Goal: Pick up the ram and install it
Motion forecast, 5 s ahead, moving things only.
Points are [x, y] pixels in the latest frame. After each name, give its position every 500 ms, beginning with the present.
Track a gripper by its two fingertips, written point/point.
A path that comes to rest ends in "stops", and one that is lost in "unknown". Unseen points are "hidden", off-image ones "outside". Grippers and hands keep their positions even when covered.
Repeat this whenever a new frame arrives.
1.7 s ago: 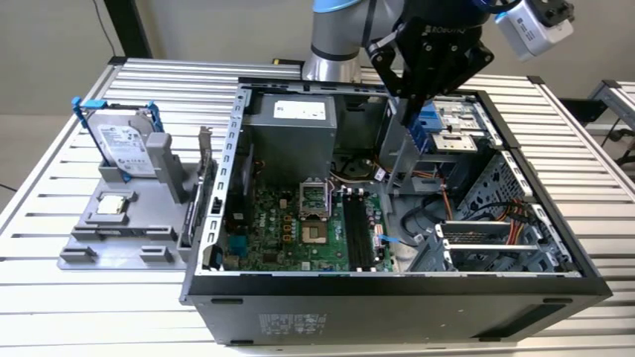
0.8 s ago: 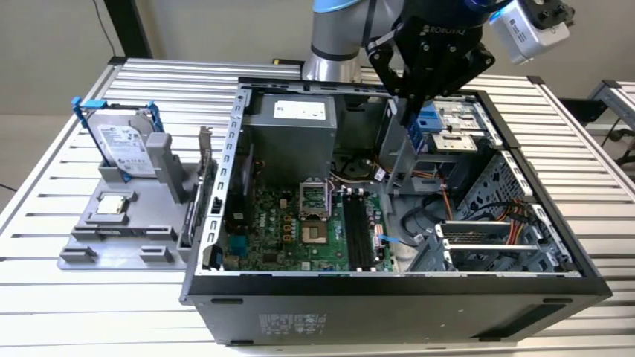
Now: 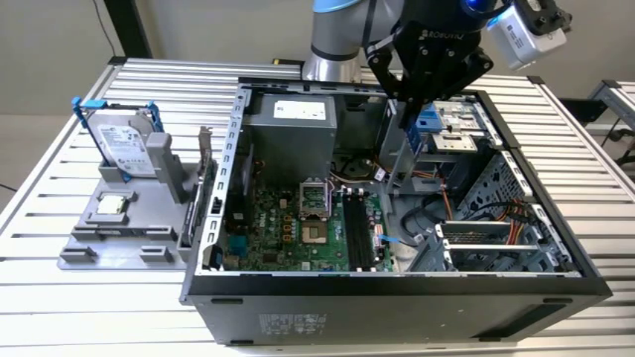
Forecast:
blue RAM stick: [406, 117] [404, 122] [402, 126] [400, 131] [398, 135] [397, 139] [395, 143] [394, 147] [393, 150] [392, 154] [391, 157]
gripper: [404, 124]/[404, 124] [402, 129]/[402, 129] [400, 133]/[400, 133] [399, 137]/[399, 137] [398, 140]/[398, 140] [397, 143]/[397, 143] [396, 147]/[396, 147] [395, 151]/[395, 151] [394, 155]/[394, 155] [393, 158]/[393, 158] [393, 161]/[393, 161]

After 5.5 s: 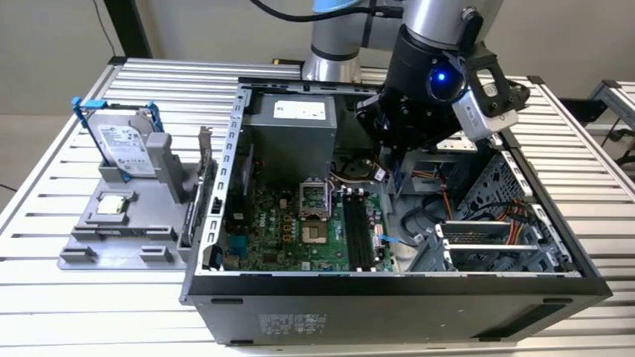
blue RAM stick: [389, 162] [387, 167] [385, 172] [384, 177] [382, 181] [381, 186] [379, 190] [378, 195] [377, 198] [375, 202] [374, 206]
gripper: [391, 165]/[391, 165] [389, 169]/[389, 169] [388, 174]/[388, 174] [387, 178]/[387, 178] [385, 182]/[385, 182] [383, 187]/[383, 187] [380, 191]/[380, 191] [378, 195]/[378, 195] [376, 199]/[376, 199] [374, 203]/[374, 203] [373, 205]/[373, 205]

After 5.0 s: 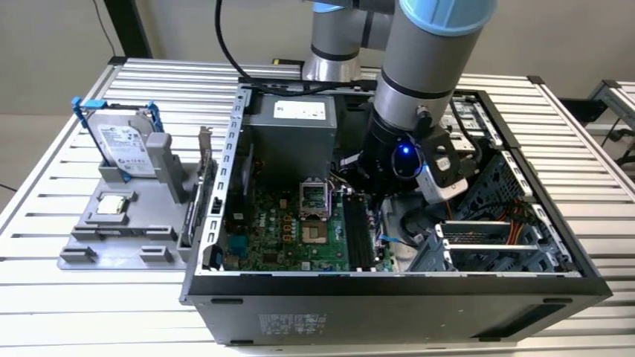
blue RAM stick: [374, 206] [373, 208] [372, 211] [372, 215] [372, 218] [372, 221] [372, 224] [372, 226] stops
gripper: [373, 205]/[373, 205] [373, 206]/[373, 206] [372, 210]/[372, 210] [371, 213]/[371, 213] [371, 217]/[371, 217] [371, 220]/[371, 220] [371, 222]/[371, 222] stops

